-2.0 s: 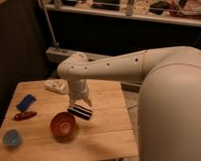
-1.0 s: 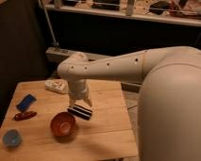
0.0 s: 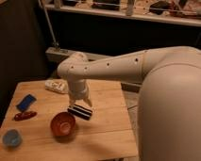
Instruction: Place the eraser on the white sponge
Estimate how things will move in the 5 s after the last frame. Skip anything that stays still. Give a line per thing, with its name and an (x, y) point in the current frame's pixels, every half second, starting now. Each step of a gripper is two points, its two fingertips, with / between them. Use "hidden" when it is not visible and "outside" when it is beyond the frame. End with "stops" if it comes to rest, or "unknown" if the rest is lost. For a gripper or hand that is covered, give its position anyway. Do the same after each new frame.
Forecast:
robot's right gripper: (72, 106)/(91, 104) (72, 106)/(91, 104) (72, 106)/(91, 104) (72, 106)/(91, 104) (72, 106)/(91, 104) (72, 106)/(91, 104) (72, 106)/(91, 104) (71, 103)/(89, 94) (68, 94)/(82, 79) (75, 92)/(85, 77) (78, 96)/(87, 82)

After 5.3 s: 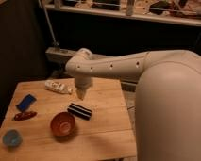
black eraser with white stripes: (80, 112) (80, 112) (80, 112) (80, 112) (80, 112) (80, 112) (80, 112) (80, 111) (75, 109) (63, 104) hidden
robot's right gripper: (80, 98)/(89, 84) (82, 108)/(91, 94) (81, 111)/(91, 97) (80, 114)/(89, 100) (80, 114)/(89, 101) (79, 117)/(88, 103) (78, 117)/(87, 104) (77, 116)/(85, 103) (79, 113)/(82, 107) (67, 104)/(67, 102) (50, 99)/(51, 98)

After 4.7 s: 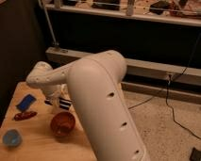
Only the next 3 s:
robot's right gripper: (59, 101)/(60, 100) (44, 99)/(44, 98) (34, 100)/(34, 99) (29, 100)/(29, 99) (24, 103)/(26, 96) (22, 107)/(28, 89) (23, 107)/(33, 90)

